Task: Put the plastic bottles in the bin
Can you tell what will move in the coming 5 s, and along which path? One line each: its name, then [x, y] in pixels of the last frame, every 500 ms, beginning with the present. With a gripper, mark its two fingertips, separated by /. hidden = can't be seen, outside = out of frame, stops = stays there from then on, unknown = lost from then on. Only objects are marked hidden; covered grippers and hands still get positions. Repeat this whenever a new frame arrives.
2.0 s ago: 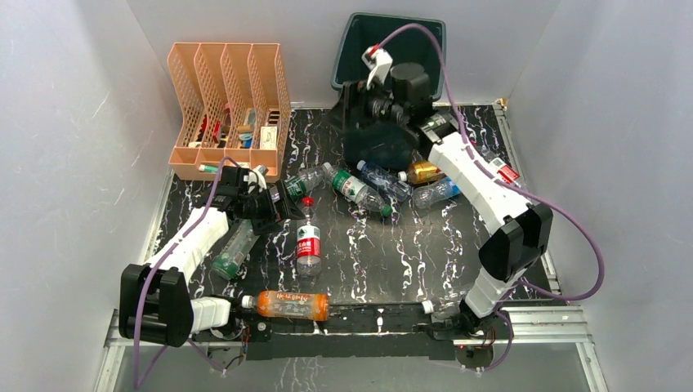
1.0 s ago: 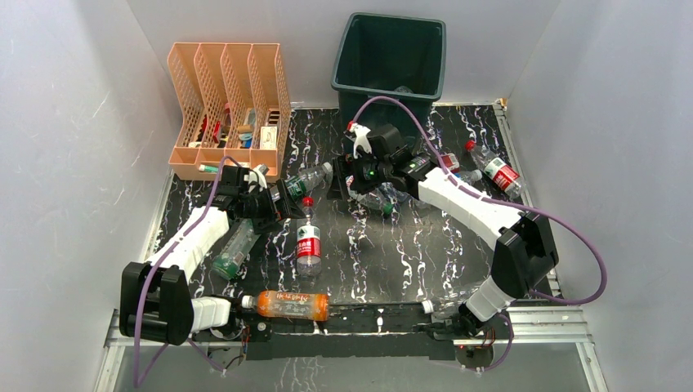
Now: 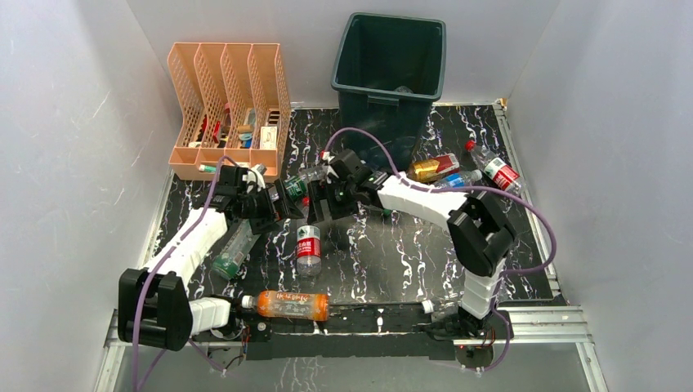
clear bottle with red label: [309, 239] [309, 239] [309, 234] [314, 226] [321, 213] [334, 182] [329, 142] [362, 75] [398, 49] [400, 58] hidden
robot's left gripper: [280, 227]/[303, 215] [274, 214]/[298, 203] [274, 214]/[298, 203] [275, 213]/[299, 203] [276, 212]/[300, 201] [279, 214]/[302, 202] [289, 220]/[312, 210] [294, 222]/[317, 213] [295, 224]/[318, 214] [294, 222]/[317, 212] [288, 203]/[312, 193]
robot's right gripper: [309, 222]/[333, 217] [299, 229]/[323, 227] [298, 236]/[315, 234] [304, 233]/[319, 230] [319, 208]/[334, 204] [328, 176]/[345, 173] [322, 133]/[338, 129] [373, 52]/[389, 53] [406, 28]/[428, 35] [383, 55]/[406, 56] [325, 201]/[345, 190]

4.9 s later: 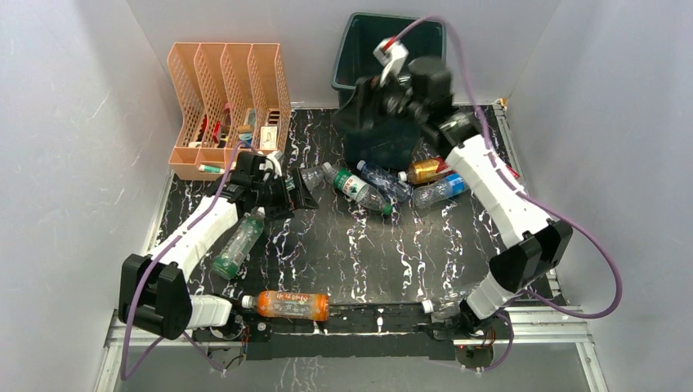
orange bottle: [288, 305] [288, 305] [288, 305] [287, 306] [287, 306] [299, 284] [318, 251] [334, 141] [377, 49] [387, 61] [377, 95]
robot's left gripper: [294, 215]/[318, 206] [278, 195]/[302, 185] [274, 198]/[299, 188] [273, 212]/[297, 201] stops
robot's right gripper: [333, 116]/[354, 107] [322, 230]/[341, 215] [307, 282]/[320, 259] [302, 310]/[310, 282] [302, 318]/[310, 289] [305, 316]/[309, 295] [314, 301]/[321, 281] [342, 234]/[356, 220] [348, 104]/[366, 94] [389, 52]/[405, 52] [389, 59]/[413, 58]

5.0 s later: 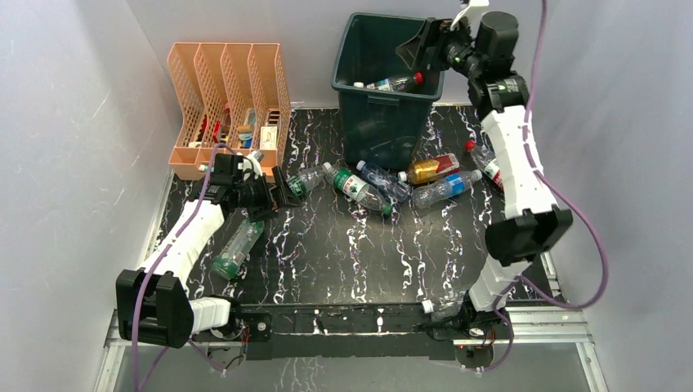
robot's left gripper: [278, 214]/[300, 203] [289, 221]/[311, 210] [303, 225]/[324, 213] [309, 226]/[329, 214] stops
robot's right gripper: [398, 48]/[425, 45] [358, 126]/[382, 117] [350, 166]/[372, 160] [343, 173]/[364, 168] [339, 179]/[361, 173] stops

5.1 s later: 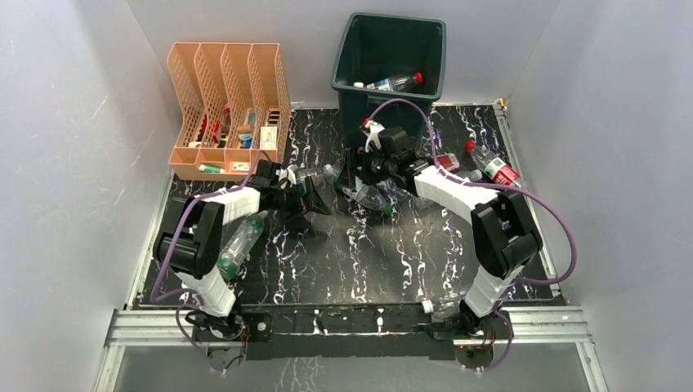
clear bottle with green label and green cap: [358, 191] [358, 191] [358, 191] [358, 191] [358, 191] [358, 191] [358, 191] [357, 192] [352, 197] [348, 201] [344, 201]
robot's right gripper: [337, 181]/[359, 177] [337, 181]/[359, 177] [337, 181]/[359, 177] [337, 181]/[359, 177] [337, 181]/[358, 177] [337, 184]/[359, 180] [343, 182]/[367, 175] [345, 192]/[369, 184] [345, 208]/[362, 201] [342, 216]/[359, 209] [338, 215]/[355, 207]

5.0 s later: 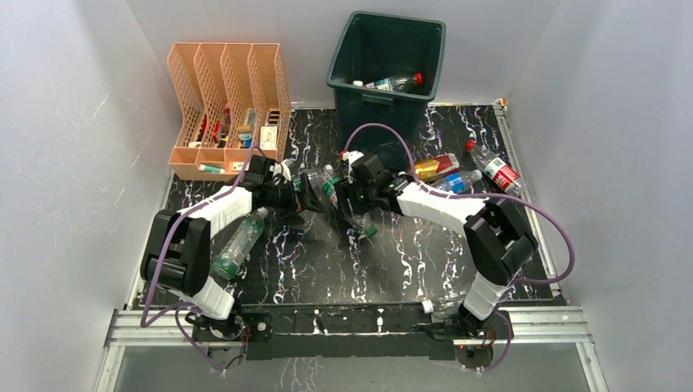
clear bottle with green label and green cap: [344, 201] [342, 201] [341, 195] [344, 125] [360, 57] [410, 27] hidden hidden hidden hidden hidden
robot's right gripper: [339, 213]/[357, 206] [338, 215]/[355, 208] [336, 209]/[353, 201] [325, 138]/[347, 129] [364, 54]/[387, 51] [396, 33]/[417, 34] [387, 44]/[413, 45] [386, 46]/[413, 47] [385, 58]/[412, 59] [358, 144]/[383, 141] [341, 183]/[365, 179]

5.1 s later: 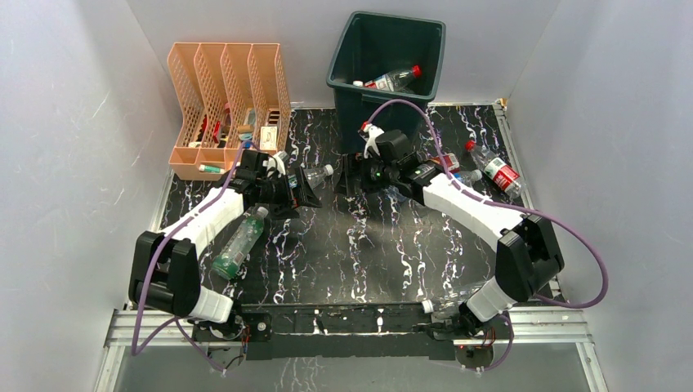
blue-tinted bottle with white cap: [386, 181] [386, 181] [386, 181] [386, 181] [386, 181] [385, 182] [380, 188] [369, 200] [360, 210] [350, 217] [346, 219]
robot's right gripper: [336, 189]/[359, 185] [335, 195]/[359, 190] [349, 192]/[375, 188] [379, 179]/[406, 177] [378, 178]/[404, 175] [378, 183]/[400, 180] [373, 192]/[391, 189] [364, 206]/[381, 202] [353, 213]/[370, 208] [345, 221]/[361, 215] [343, 223]/[360, 217]

